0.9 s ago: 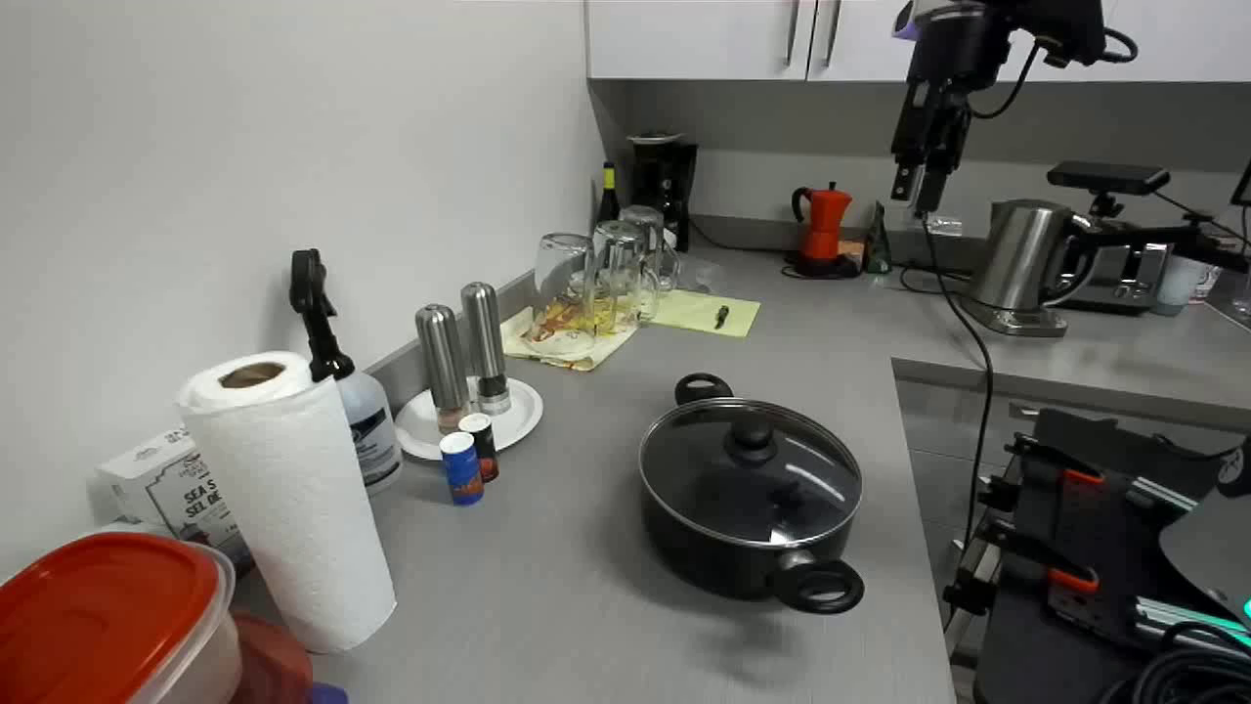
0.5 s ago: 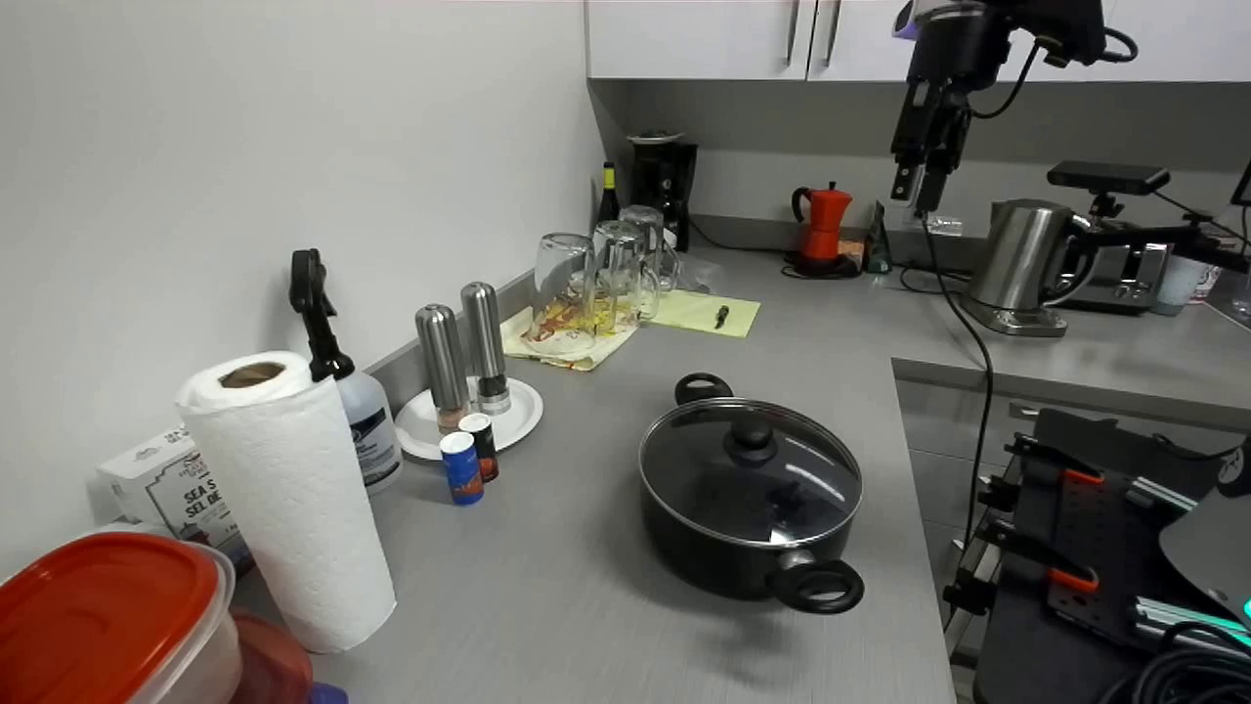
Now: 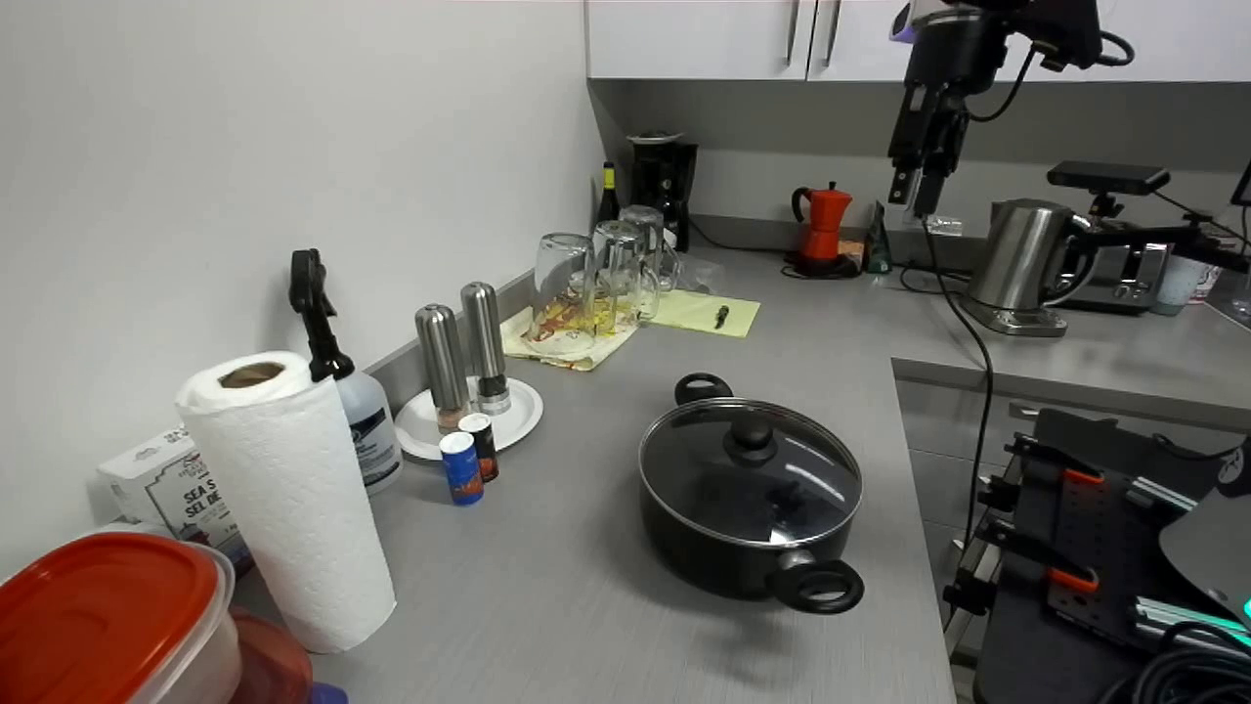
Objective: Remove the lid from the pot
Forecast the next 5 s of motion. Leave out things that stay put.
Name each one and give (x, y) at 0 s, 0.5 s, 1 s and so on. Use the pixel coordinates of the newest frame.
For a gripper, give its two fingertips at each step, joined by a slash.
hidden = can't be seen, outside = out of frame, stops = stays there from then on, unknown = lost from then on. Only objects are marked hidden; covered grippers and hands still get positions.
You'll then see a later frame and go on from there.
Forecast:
glass lid with black knob: (751, 469) (751, 469) (751, 469) (751, 469) (751, 469) (751, 469) (751, 468) (752, 463) (749, 449) (752, 398) (777, 346)
gripper: (922, 213)/(896, 212) (886, 251)/(860, 259) (838, 295)/(808, 318) (806, 336)/(776, 370) (780, 372)/(752, 413) (769, 397)/(741, 440) (762, 402)/(735, 443) (751, 414)/(735, 436) (750, 409)/(734, 430) (753, 350)/(735, 368) (781, 305)/(760, 318)

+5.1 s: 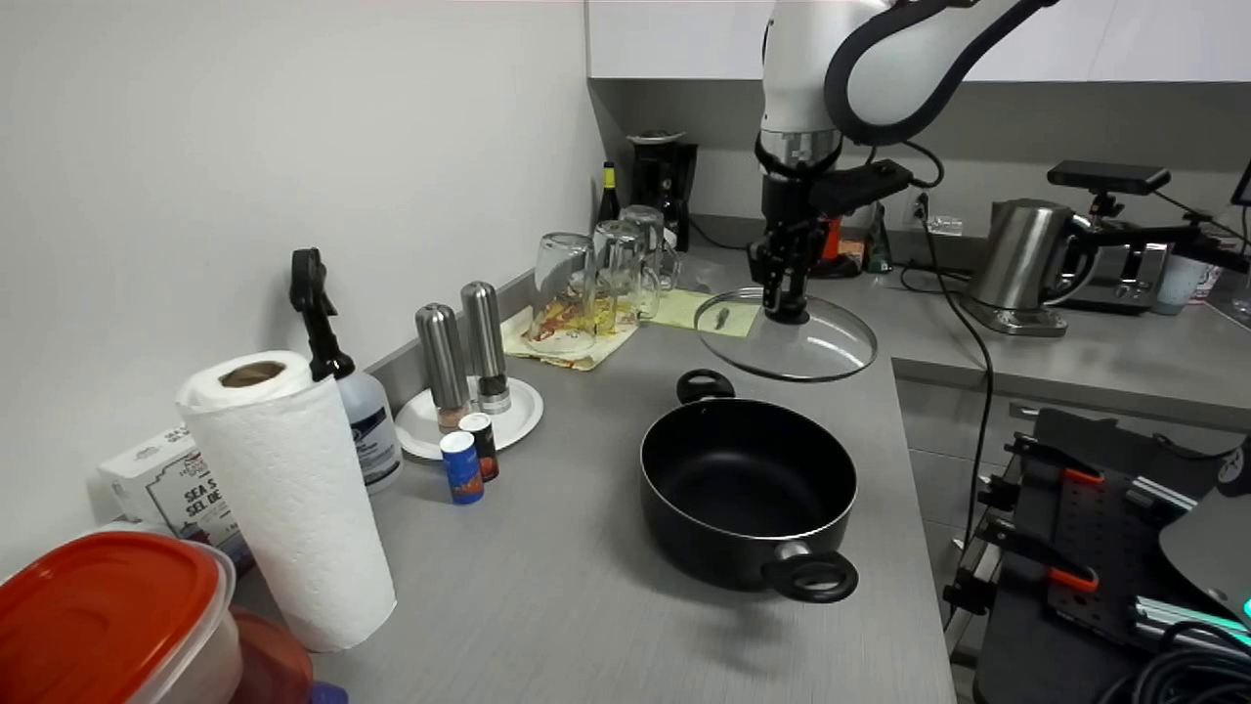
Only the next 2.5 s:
glass lid with black knob: (786, 332) (822, 329) (815, 374) (807, 403) stops
gripper: (794, 297)/(772, 308) (834, 298)/(810, 306) (825, 345)/(802, 352) (818, 374)/(795, 381) (816, 375)/(787, 384) (821, 356)/(776, 367)

